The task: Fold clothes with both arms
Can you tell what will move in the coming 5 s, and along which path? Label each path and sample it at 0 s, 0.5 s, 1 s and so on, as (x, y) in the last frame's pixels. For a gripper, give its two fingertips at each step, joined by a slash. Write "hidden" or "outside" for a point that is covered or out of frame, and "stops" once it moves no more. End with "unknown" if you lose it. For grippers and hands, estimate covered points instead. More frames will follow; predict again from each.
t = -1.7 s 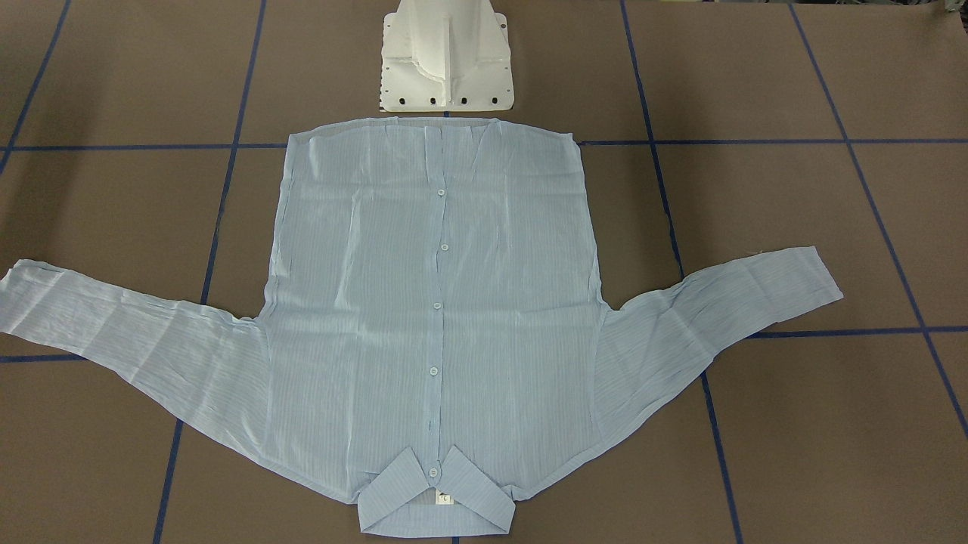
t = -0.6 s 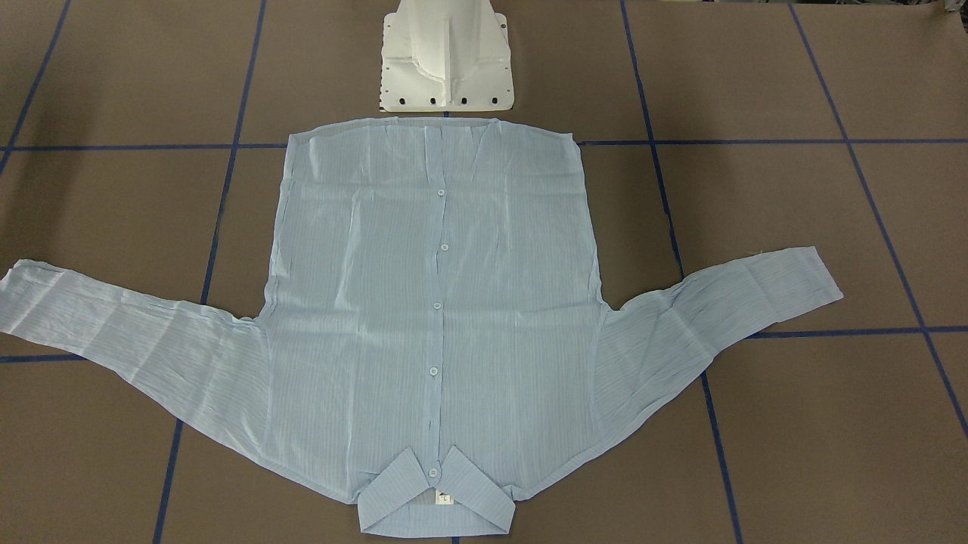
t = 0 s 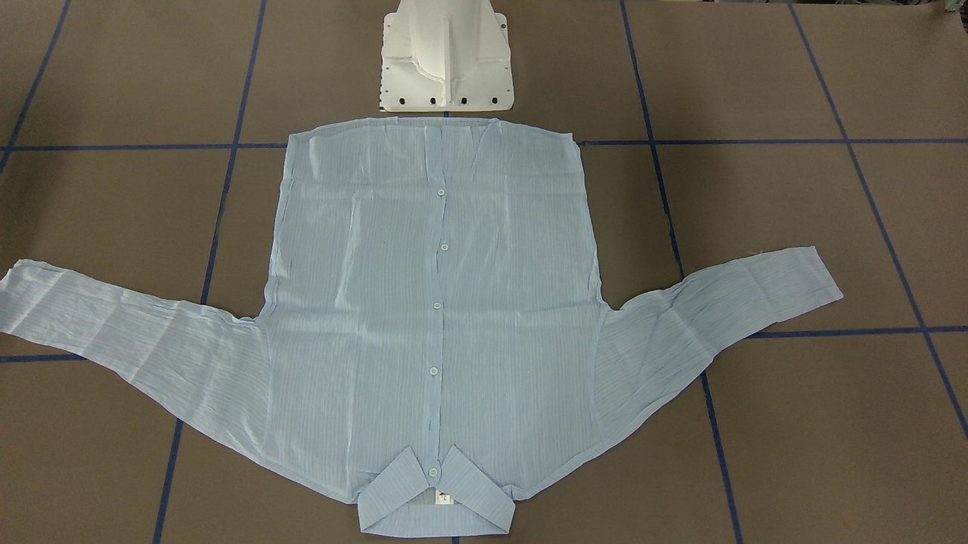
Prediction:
light blue button-up shirt: (427, 322) (427, 322) (427, 322) (427, 322) (427, 322) (427, 322) (427, 322) (427, 322) (439, 322) (452, 322) (465, 322)
robot's right gripper: outside outside outside (23, 291)/outside (30, 288)/(2, 287) (29, 288)/(8, 288) (25, 289)/(18, 289) (15, 293)/(14, 293) (34, 313)/(33, 314) (223, 330)/(222, 330) (425, 314)/(424, 315)

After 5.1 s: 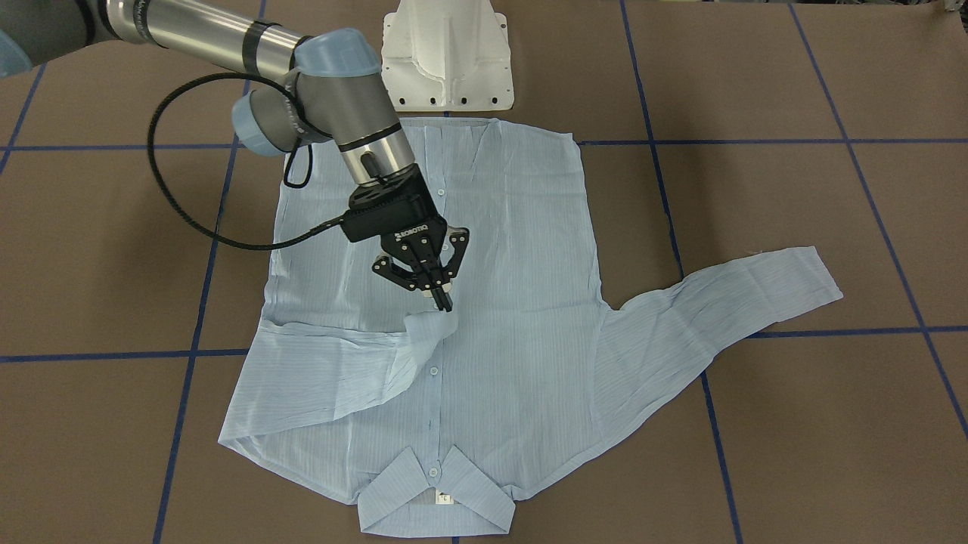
robot's left gripper: outside outside outside outside outside/(947, 191) (921, 230)/(871, 219) (873, 245)/(839, 239) (837, 260)/(806, 255) (821, 259)/(790, 254) stops
robot's right gripper: (446, 312)/(445, 312) (502, 289)/(500, 290) (536, 290)/(492, 301) (459, 359)/(392, 362) (207, 385)/(128, 398) (0, 347)/outside outside stops

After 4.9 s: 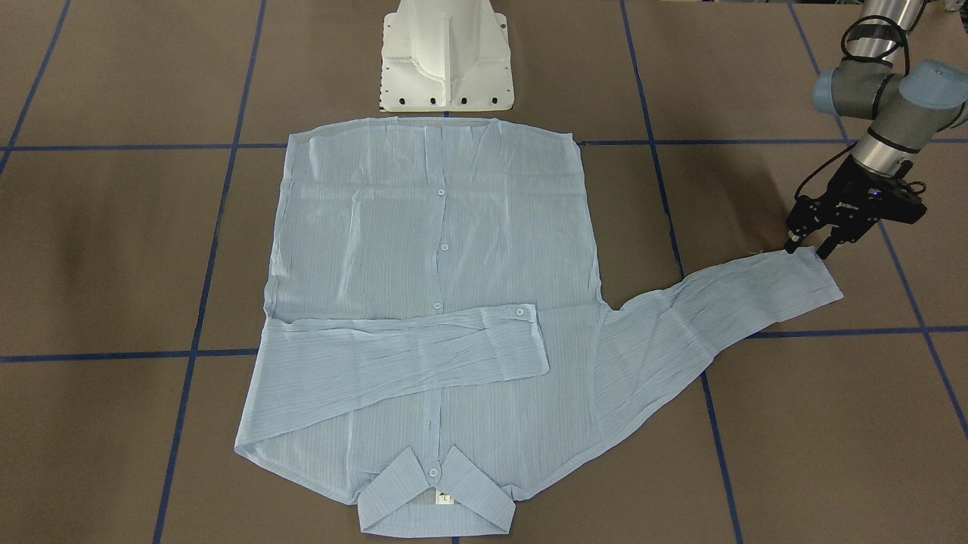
light blue button-up shirt: (469, 322) (469, 322) (469, 322) (468, 322) (467, 322) (462, 323) (445, 323) (435, 323) stops
robot's left gripper: (817, 259)/(787, 253) (820, 258)/(789, 252) (819, 259)/(795, 256) (805, 258)/(804, 258) (785, 248)/(784, 248) (733, 263)/(732, 262) (560, 296)/(559, 296) (434, 292)/(432, 291) (384, 277)/(382, 276) (406, 267)/(360, 253) (484, 254)/(432, 233)
robot's right gripper: outside outside outside outside outside outside outside outside outside outside (121, 260)/(56, 261)

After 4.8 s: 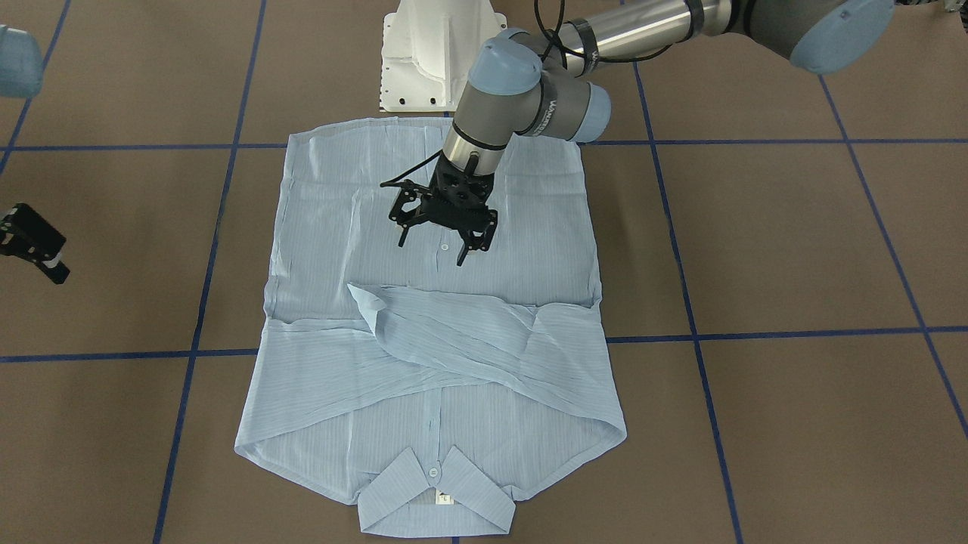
robot's left gripper: (453, 263)/(400, 244) (538, 233)/(486, 212) (609, 202)/(559, 187) (604, 152)/(560, 145) (585, 136)/(559, 135) (577, 136)/(557, 135) (571, 140)/(553, 139) (570, 143)/(557, 143) (562, 143)/(562, 143) stops
robot's right gripper: (60, 280)/outside (195, 228)/(135, 227) (262, 181)/(209, 179) (280, 149)/(230, 146) (288, 143)/(239, 140) (290, 142)/(241, 140) (290, 142)/(241, 140) (291, 142)/(242, 140) (296, 138)/(248, 135) (308, 126)/(265, 123) (302, 134)/(273, 132)

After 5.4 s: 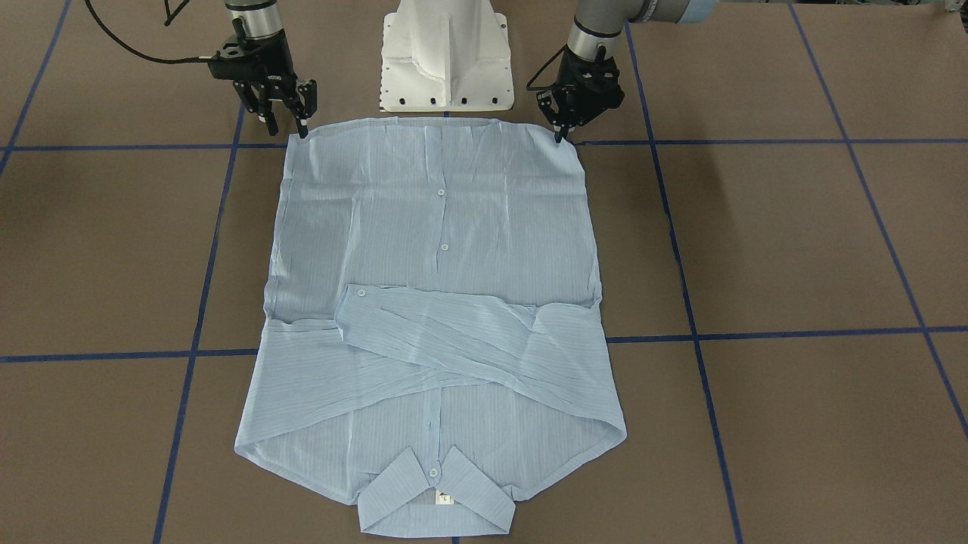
light blue button-up shirt: (434, 323) (434, 323) (434, 323) (434, 323) (434, 323) (433, 265) (436, 222) (440, 231) (442, 273) (443, 305) (443, 305)
robot's left gripper: (558, 143)/(558, 143) (558, 143)/(558, 143) (558, 143)/(558, 143) (558, 144)/(558, 144) (556, 141)/(556, 141) (553, 72)/(553, 72) (576, 9)/(575, 9) (583, 113)/(582, 113) (600, 197)/(600, 197) (594, 288)/(594, 288) (597, 343)/(597, 343)
robot's right gripper: (304, 139)/(276, 136) (308, 149)/(285, 148) (301, 148)/(292, 148) (304, 145)/(290, 144) (296, 143)/(296, 143) (288, 80)/(288, 80) (267, 19)/(267, 19) (275, 75)/(275, 75) (253, 168)/(253, 168) (271, 289)/(271, 289) (262, 352)/(262, 352)

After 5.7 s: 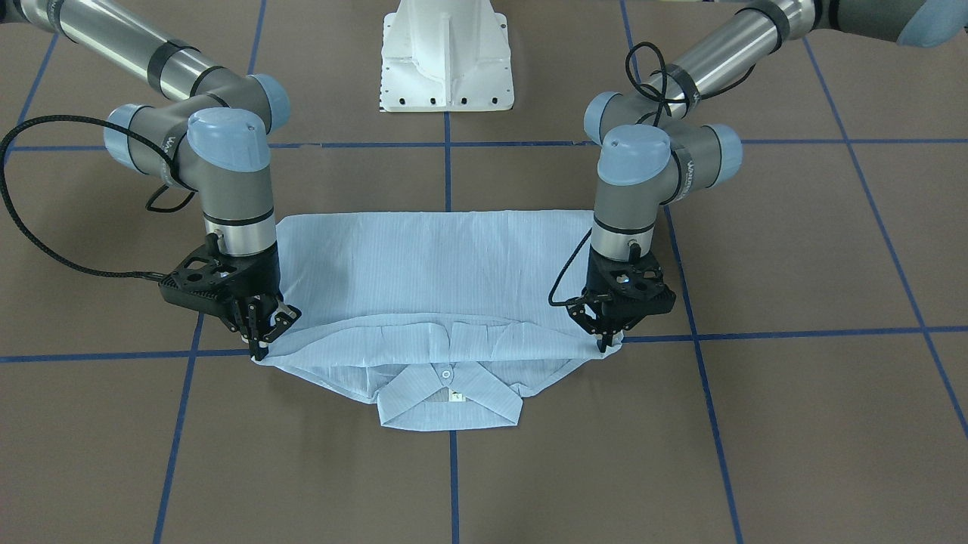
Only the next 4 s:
light blue button-up shirt: (443, 305) (443, 305) (443, 305) (443, 305) (443, 305) (443, 305) (447, 306) (510, 315) (536, 353)
robot's left gripper: (603, 350)/(603, 350) (611, 349)/(593, 349) (623, 298)/(570, 289) (609, 233)/(560, 223) (605, 223)/(559, 215) (587, 221)/(565, 218) (588, 219)/(588, 219) (685, 285)/(685, 285) (713, 402)/(713, 402)
robot's right gripper: (261, 358)/(261, 358) (267, 358)/(256, 355) (282, 349)/(226, 340) (282, 343)/(222, 334) (284, 342)/(224, 334) (284, 342)/(224, 334) (284, 343)/(224, 334) (294, 338)/(235, 330) (329, 320)/(271, 315)

